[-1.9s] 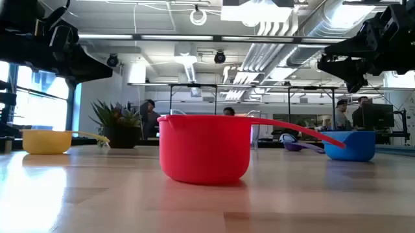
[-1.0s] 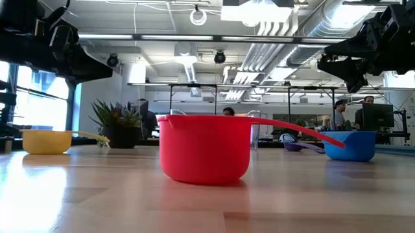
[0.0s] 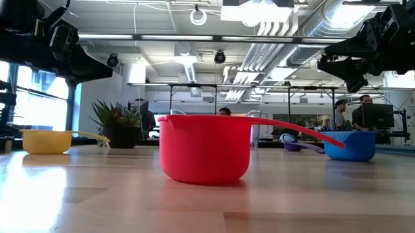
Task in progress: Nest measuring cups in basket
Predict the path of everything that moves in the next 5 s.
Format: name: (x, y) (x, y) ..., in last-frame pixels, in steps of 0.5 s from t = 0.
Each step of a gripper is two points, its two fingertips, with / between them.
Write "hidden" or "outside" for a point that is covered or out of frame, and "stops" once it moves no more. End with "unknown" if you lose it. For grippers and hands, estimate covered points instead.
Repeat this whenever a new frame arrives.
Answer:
robot's left gripper: (112, 75)/(112, 73) (112, 75)/(112, 73) (112, 75)/(112, 73) (112, 75)/(112, 72) (112, 76)/(112, 72) (110, 53)/(110, 48) (109, 16)/(109, 11) outside (124, 14)/(125, 11) (98, 34)/(99, 29) (62, 18)/(61, 11)

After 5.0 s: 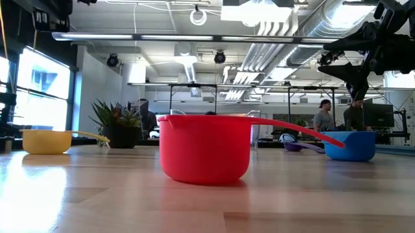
orange measuring cup: hidden hidden hidden hidden hidden hidden hidden hidden (28, 107) (96, 120) (131, 131)
robot's left gripper: (62, 18)/(61, 11) outside outside outside outside outside outside outside (56, 100)/(56, 100) (127, 104)/(127, 104) (120, 128)/(120, 128)

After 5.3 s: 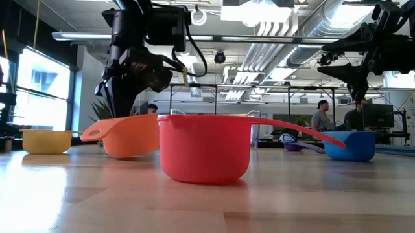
orange measuring cup: (129, 135) (131, 137) (134, 139) stops
robot's left gripper: (121, 128)/(122, 127) (123, 128)/(124, 127) (124, 128)/(126, 127) (125, 105)/(128, 102) (117, 63)/(119, 59) (100, 43)/(101, 38) (74, 43)/(74, 38) (72, 41)/(71, 37) (75, 42)/(74, 38) stops
robot's right gripper: (321, 51)/(317, 70) (321, 50)/(317, 70) (322, 50)/(317, 70) (324, 32)/(319, 53) (306, 6)/(301, 28) (267, 1)/(268, 26) (230, 27)/(239, 51) (221, 86)/(232, 102) (211, 89)/(221, 105) (207, 121)/(219, 132) (211, 140)/(219, 146)

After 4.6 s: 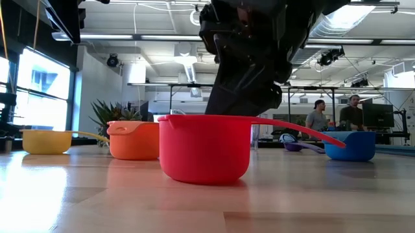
red measuring cup: (213, 147) (211, 147) (180, 93) (142, 59) (149, 88) (140, 103) (139, 111) (139, 124) (138, 135) stops
robot's right gripper: (208, 126)/(219, 137) (210, 138)/(214, 142) (185, 109)/(186, 110) (163, 72)/(163, 73) (172, 101)/(172, 101) (164, 112)/(164, 112) (160, 114)/(160, 114) (160, 116)/(164, 118) (164, 110)/(173, 114) (200, 83)/(208, 84) (249, 78)/(253, 76)

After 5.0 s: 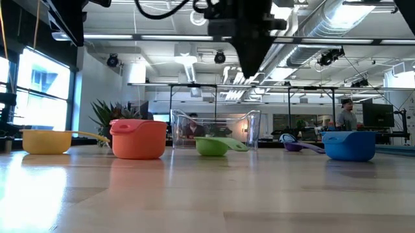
blue measuring cup: (349, 146) (349, 146) (349, 146) (349, 146) (349, 146) (355, 146) (326, 118) (274, 93) (218, 71) (184, 64) (155, 61)
robot's right gripper: (249, 78)/(253, 76) (305, 72)/(308, 72) (345, 89)/(347, 91) (367, 118)/(358, 120) (374, 134)/(361, 134) (370, 150)/(364, 149) (338, 125)/(338, 125) (275, 76)/(275, 76) (222, 67)/(222, 67) (193, 81)/(193, 81) (157, 73)/(157, 73)

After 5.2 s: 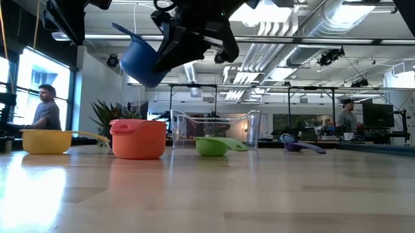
orange measuring cup: (139, 140) (140, 140) (141, 140) (142, 140) (145, 140) (147, 140) stops
red measuring cup: (138, 135) (139, 135) (140, 135) (142, 135) (144, 135) (146, 135) stops
blue measuring cup: (143, 60) (143, 79) (142, 97) (143, 109) (145, 111) (148, 113) (149, 115) (152, 110) (149, 133) stops
robot's left gripper: (80, 45)/(81, 41) (81, 45)/(82, 41) (81, 46)/(83, 42) (81, 46)/(83, 43) (81, 46)/(83, 42) (81, 46)/(83, 43) (81, 46)/(83, 43) (82, 46)/(84, 42) (80, 45)/(82, 41) (81, 45)/(82, 42) (58, 52)/(57, 49)
robot's right gripper: (153, 71)/(153, 71) (150, 91)/(150, 91) (158, 118)/(158, 118) (158, 120)/(158, 120) (162, 121)/(159, 119) (165, 122)/(162, 120) (164, 121)/(161, 119) (167, 112)/(162, 109) (171, 103)/(165, 99) (175, 53)/(174, 54) outside

